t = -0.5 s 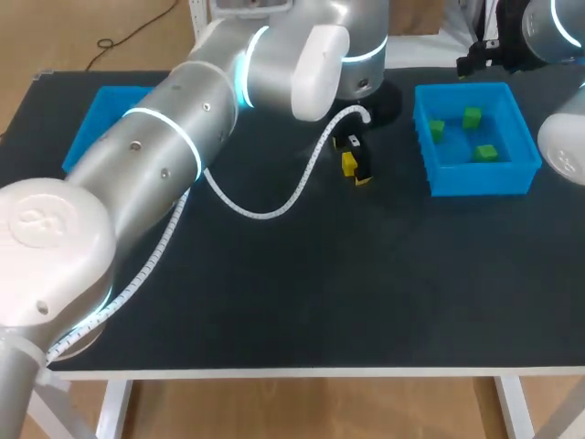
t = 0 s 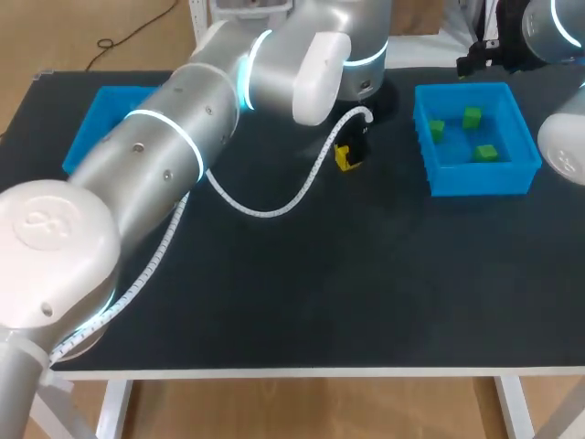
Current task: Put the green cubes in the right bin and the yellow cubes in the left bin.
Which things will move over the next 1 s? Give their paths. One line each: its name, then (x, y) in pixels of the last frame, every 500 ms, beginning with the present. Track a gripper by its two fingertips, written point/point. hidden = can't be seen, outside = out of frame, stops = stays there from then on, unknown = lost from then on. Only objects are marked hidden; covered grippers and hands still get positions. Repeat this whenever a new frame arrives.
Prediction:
yellow cube: (346, 157) (269, 99) (163, 106)
left gripper: (352, 166)/(339, 149) (277, 108)/(261, 93) (174, 108)/(152, 104)

